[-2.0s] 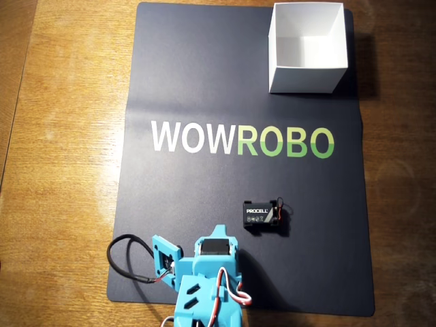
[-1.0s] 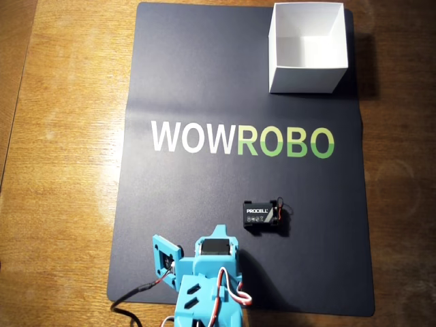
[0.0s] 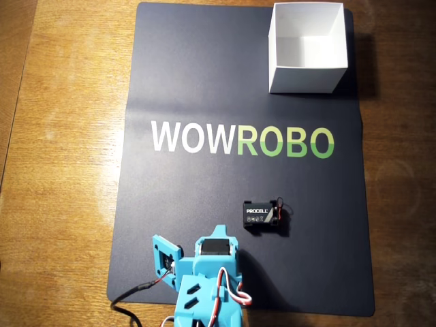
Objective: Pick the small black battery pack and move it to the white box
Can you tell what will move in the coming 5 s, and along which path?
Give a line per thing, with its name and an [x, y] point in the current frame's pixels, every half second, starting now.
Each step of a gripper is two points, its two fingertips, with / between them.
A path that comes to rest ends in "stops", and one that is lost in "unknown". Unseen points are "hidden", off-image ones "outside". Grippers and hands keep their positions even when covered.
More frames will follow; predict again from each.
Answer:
blue robot gripper: [221, 225]/[220, 230] [221, 225]/[220, 230] [221, 225]/[220, 230] [221, 225]/[220, 229] [221, 224]/[220, 228] [228, 213]/[227, 218] [242, 211]/[242, 218] [252, 212]/[252, 223] [258, 211]/[258, 228] [265, 211]/[264, 234] [263, 207]/[264, 231]

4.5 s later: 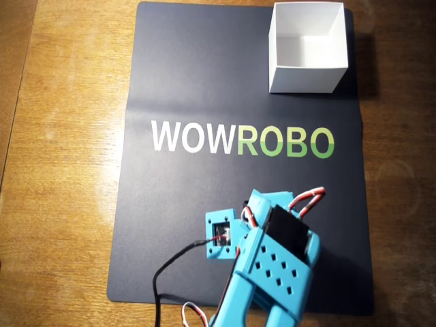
blue robot gripper: [265, 211]/[264, 234] [263, 207]/[264, 231] [261, 203]/[263, 229] [259, 203]/[261, 230] [257, 203]/[262, 230] [255, 202]/[265, 229] [258, 203]/[268, 229] stops

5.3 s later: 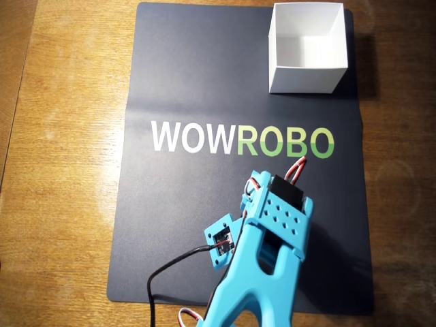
blue robot gripper: [260, 206]/[268, 228] [256, 196]/[265, 218] [253, 185]/[262, 208] [252, 166]/[260, 188] [257, 109]/[263, 131] [261, 52]/[267, 74] [272, 13]/[275, 35] [291, 2]/[291, 23] [300, 7]/[299, 27] [306, 15]/[305, 36] [312, 21]/[310, 42]

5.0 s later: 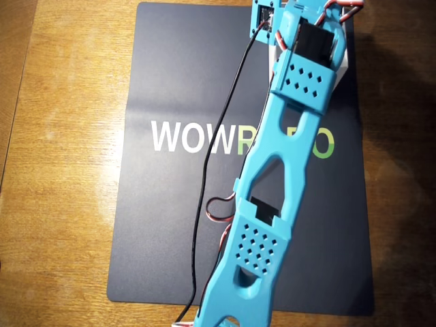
blue robot gripper: [312, 21]/[310, 42] [311, 33]/[310, 53] [310, 37]/[310, 58] [308, 33]/[310, 58] [307, 28]/[310, 58] [307, 26]/[309, 58] [295, 17]/[297, 51] [262, 7]/[263, 41] [226, 11]/[226, 46] [227, 66]/[225, 110] [219, 138]/[216, 176]

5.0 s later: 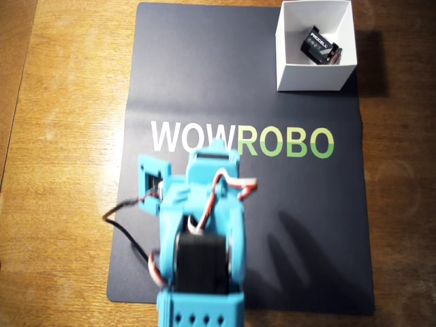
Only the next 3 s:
blue robot gripper: [219, 138]/[216, 176] [217, 186]/[215, 206] [216, 201]/[215, 209] [217, 217]/[216, 222] [217, 225]/[216, 229] stops

